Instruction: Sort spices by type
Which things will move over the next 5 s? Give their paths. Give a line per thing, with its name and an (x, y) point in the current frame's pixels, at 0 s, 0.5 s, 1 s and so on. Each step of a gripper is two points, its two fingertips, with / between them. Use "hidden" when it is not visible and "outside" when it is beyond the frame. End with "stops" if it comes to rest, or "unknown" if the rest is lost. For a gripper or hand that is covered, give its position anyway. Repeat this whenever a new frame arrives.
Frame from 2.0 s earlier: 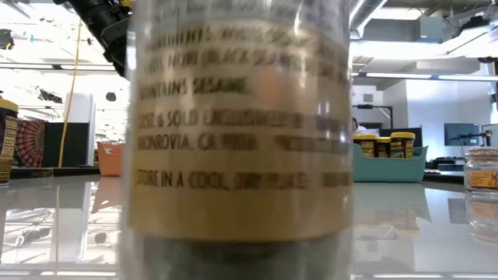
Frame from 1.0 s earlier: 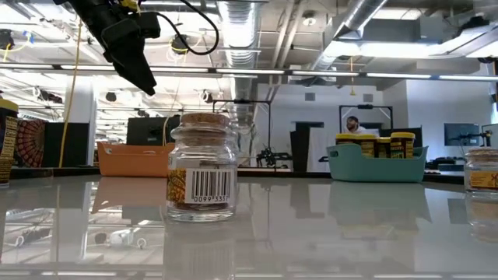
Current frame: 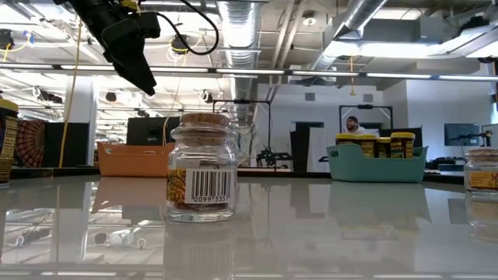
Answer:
robot's left gripper: (157, 85)/(158, 77) (156, 85)/(159, 76) (159, 83)/(164, 73) (159, 84)/(164, 73) (160, 84)/(165, 73) (157, 85)/(167, 71) (160, 83)/(166, 72) (154, 84)/(167, 63) (156, 70)/(184, 40) (183, 71)/(237, 26) (173, 148)/(256, 113)
robot's right gripper: outside outside outside outside outside outside (429, 8)/(453, 31) (400, 27)/(426, 43) (414, 28)/(433, 42) (437, 17)/(450, 34) (448, 10)/(458, 30)

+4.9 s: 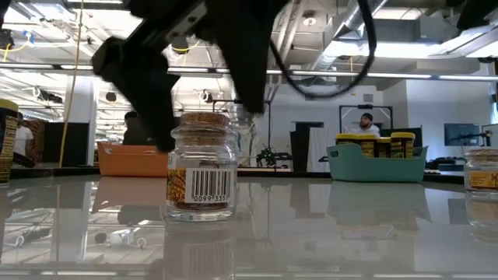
small glass spice jar with cork lid: (202, 167) (202, 167) (204, 163) (175, 155) (147, 146) (132, 158) stops
robot's left gripper: (182, 132)/(263, 92) (171, 156)/(242, 131) (192, 148)/(225, 136) (165, 72)/(173, 71) (132, 111)/(141, 110) (129, 148)/(139, 148) (129, 151)/(141, 151) (127, 151)/(143, 151) (134, 117)/(150, 115) (166, 68)/(178, 58) (190, 42)/(200, 27)
robot's right gripper: (448, 10)/(458, 30) (447, 11)/(457, 30) (445, 10)/(455, 30) (429, 14)/(444, 34) (370, 44)/(398, 55) (347, 60)/(378, 67) (345, 60)/(376, 68) (348, 62)/(380, 70) (397, 82)/(431, 78) (437, 122)/(455, 122) (486, 140)/(475, 142)

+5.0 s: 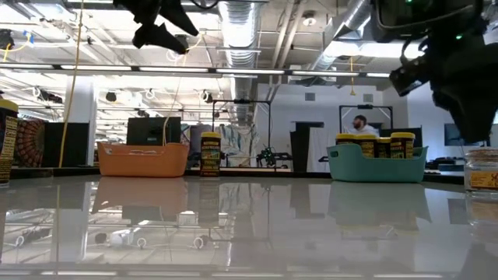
small glass spice jar with cork lid: (485, 171) (485, 171) (485, 171) (485, 171) (483, 171) (451, 170) (314, 167) (243, 167) (215, 170) (209, 171) (218, 171)
robot's left gripper: (190, 42)/(200, 27) (207, 53)/(220, 35) (232, 90)/(250, 72) (246, 90)/(264, 68) (239, 96)/(256, 76) (214, 81)/(228, 63) (160, 62)/(170, 48) (133, 73)/(141, 58) (143, 83)/(150, 71) (155, 100)/(162, 84) (206, 111)/(207, 102)
robot's right gripper: (486, 140)/(475, 142) outside outside outside (496, 156)/(486, 158) (477, 161)/(474, 161) (310, 103)/(316, 108) (235, 123)/(241, 125) (256, 107)/(262, 109) (305, 117)/(311, 119) (328, 111)/(333, 114)

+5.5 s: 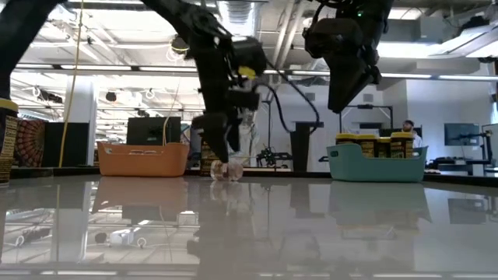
small glass spice jar with cork lid: (226, 170) (226, 170) (226, 169) (234, 145) (256, 107) (282, 141) (286, 161) (282, 166) stops
robot's left gripper: (239, 144)/(229, 154) (237, 159)/(229, 164) (224, 164)/(220, 165) (228, 143)/(231, 140) (260, 104)/(265, 94) (287, 134)/(293, 129) (286, 161)/(292, 157) (284, 163)/(291, 159) (281, 164)/(289, 157) (268, 169)/(278, 157) (262, 140)/(278, 126)
robot's right gripper: (332, 109)/(337, 113) (334, 109)/(338, 112) (333, 109)/(337, 112) (340, 111)/(343, 113) (345, 96)/(347, 100) (354, 76)/(357, 83) stops

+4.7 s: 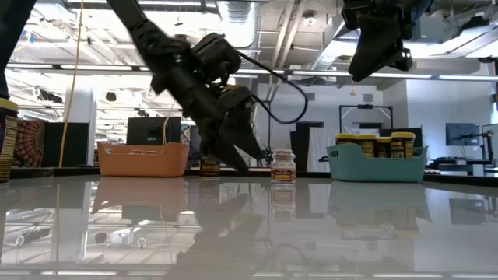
small glass spice jar with cork lid: (283, 166) (283, 166) (283, 166) (282, 166) (281, 166) (271, 166) (241, 137) (202, 127) (166, 142) (158, 150) (157, 155)
robot's left gripper: (252, 162)/(265, 148) (274, 133)/(291, 119) (281, 153)/(301, 143) (276, 155)/(295, 148) (277, 155)/(293, 149) (274, 155)/(285, 151) (240, 121)/(248, 117) (174, 107)/(181, 102) (155, 128)/(164, 126) (154, 150)/(165, 148) (155, 152)/(166, 150)
robot's right gripper: (352, 74)/(355, 81) (351, 74)/(355, 81) (352, 74)/(355, 81) (352, 74)/(355, 81) (352, 74)/(355, 81) (352, 74)/(355, 81) (351, 74)/(355, 81) (351, 73)/(354, 81) (338, 73)/(343, 80) (335, 71)/(340, 79) (333, 74)/(338, 81)

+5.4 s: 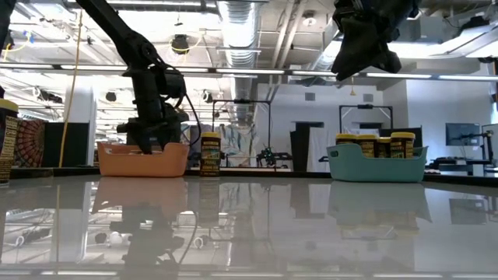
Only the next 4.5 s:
robot's left gripper: (154, 152)/(169, 149) (153, 122)/(170, 117) (153, 91)/(165, 85) (132, 100)/(144, 93) stops
robot's right gripper: (334, 73)/(339, 80) (291, 62)/(297, 70) (235, 70)/(239, 78) (213, 90)/(219, 95) (215, 81)/(222, 85) (211, 76)/(226, 86) (208, 70)/(229, 88) (213, 109)/(236, 121) (195, 126)/(219, 134) (203, 136)/(227, 141)

